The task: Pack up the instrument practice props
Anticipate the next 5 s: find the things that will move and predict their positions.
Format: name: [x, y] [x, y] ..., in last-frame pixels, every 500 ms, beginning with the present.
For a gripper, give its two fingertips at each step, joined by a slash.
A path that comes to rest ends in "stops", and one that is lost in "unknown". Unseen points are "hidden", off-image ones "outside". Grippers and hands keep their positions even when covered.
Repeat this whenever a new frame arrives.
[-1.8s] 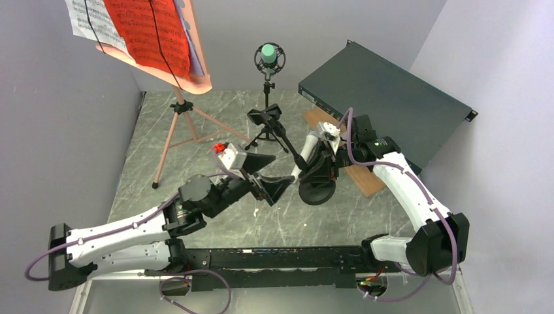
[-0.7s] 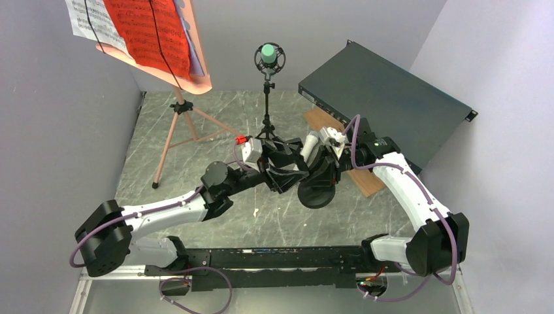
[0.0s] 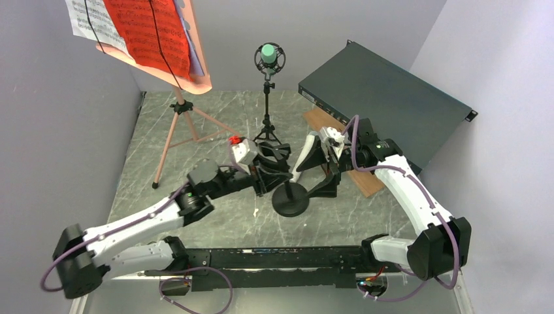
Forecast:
black round-base microphone stand: [286, 180] [217, 169] [163, 157] [120, 139] [131, 139] [139, 139] stops
robot's left gripper: [290, 168]/[292, 173] [214, 156]/[219, 158] [162, 138]/[168, 139] [112, 135]/[118, 133] [122, 124]/[127, 123] [122, 127]/[140, 124] [116, 148]/[138, 133] [186, 143]/[203, 143] [253, 136]/[270, 148] [260, 94]/[277, 103] [273, 95]/[274, 95]
robot's right gripper: [305, 194]/[297, 170] [312, 191]/[309, 165] [314, 192]/[310, 166] stops

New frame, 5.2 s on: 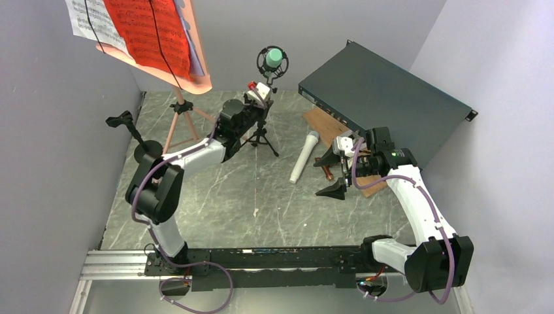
black tripod stand with shock mount: [266, 102] [263, 129] [272, 157] [287, 158] [296, 153] [299, 149] [300, 148] [300, 152] [299, 155] stops
green microphone: [274, 62] [272, 83] [283, 108] [295, 108] [297, 102] [295, 99] [294, 98] [291, 102] [285, 106] stops
robot's left gripper: [272, 100]/[273, 100] [270, 122]/[270, 123] [282, 153]/[282, 154] [298, 156]/[298, 156] [306, 145]/[307, 146] [306, 145]/[307, 146] [306, 144]/[307, 145] [306, 146]/[307, 147] [293, 137]/[306, 150] [282, 152]/[296, 168] [247, 114]/[269, 146]
robot's right gripper: [316, 193]/[314, 166] [316, 193]/[314, 166] [313, 194]/[310, 167] [305, 203]/[299, 179] [302, 200]/[297, 176] [301, 197]/[296, 177] [298, 188]/[297, 180] [299, 187]/[298, 183] [301, 192]/[300, 188] stops

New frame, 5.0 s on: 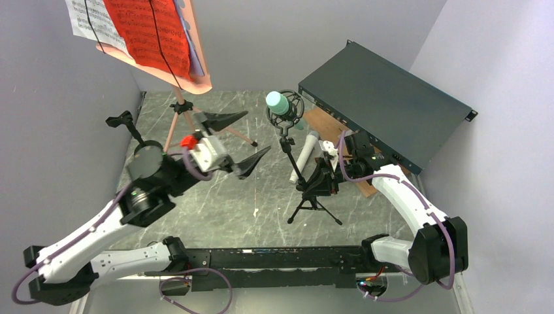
green microphone: [284, 110] [281, 112] [278, 113] [273, 110] [240, 104] [213, 116] [220, 145] [249, 165] [270, 161] [282, 155] [293, 155]
robot's left gripper: [250, 113]/[271, 145] [267, 92]/[289, 119] [270, 91]/[288, 112] [272, 98]/[282, 110] [236, 86]/[249, 101] [183, 96]/[197, 113] [221, 131]/[233, 138] [244, 144]/[254, 145] [270, 133]/[278, 133] [281, 138]/[288, 136] [281, 134]/[293, 130]

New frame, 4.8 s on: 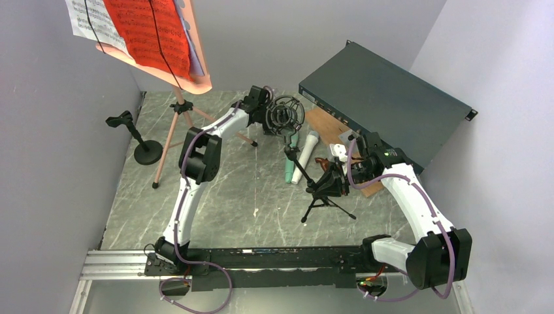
green microphone: [291, 155] [292, 155] [289, 154] [284, 154] [278, 154] [272, 154] [267, 154] stops
robot's left gripper: [282, 135]/[294, 131] [275, 139]/[288, 137] [271, 164]/[284, 167] [263, 164]/[276, 175] [288, 162]/[297, 181] [300, 162]/[309, 179] [313, 166]/[314, 167] [311, 162]/[311, 163] [320, 167]/[319, 168] [319, 170]/[319, 171] [308, 159]/[309, 181]
robot's right gripper: [313, 192]/[312, 189] [313, 193]/[312, 189] [312, 192]/[312, 189] [312, 192]/[312, 189] [311, 192]/[311, 188] [311, 191]/[311, 188] [310, 189]/[309, 185] [310, 196]/[306, 173] [308, 197]/[303, 178] [305, 188]/[305, 187] [305, 189]/[305, 186]

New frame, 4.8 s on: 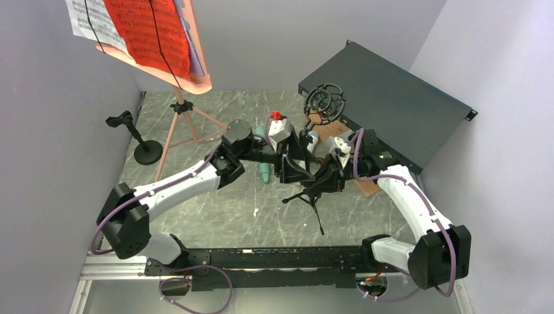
robot's left gripper: [317, 161]/[315, 178] [290, 157]/[297, 178] [292, 171]/[304, 179] [300, 173]/[303, 174] [300, 176]/[301, 180] [291, 173]/[298, 196] [287, 174]/[301, 185] [293, 171]/[302, 175] [298, 171]/[302, 173] stops

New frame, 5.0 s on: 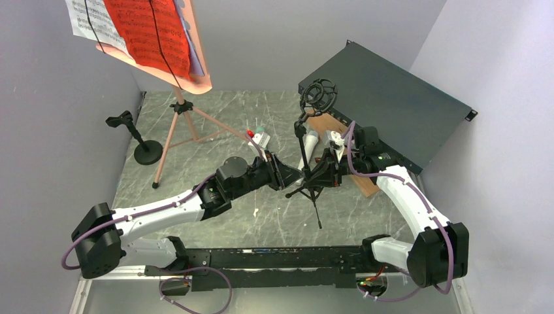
robot's left gripper: [301, 172]/[304, 173] [301, 172]/[304, 173] [302, 172]/[304, 171] [295, 175]/[303, 164] [278, 167]/[289, 191] [294, 166]/[302, 185] [299, 169]/[304, 179] [299, 172]/[303, 181] [299, 170]/[304, 180] [303, 174]/[303, 175] [303, 173]/[304, 172]

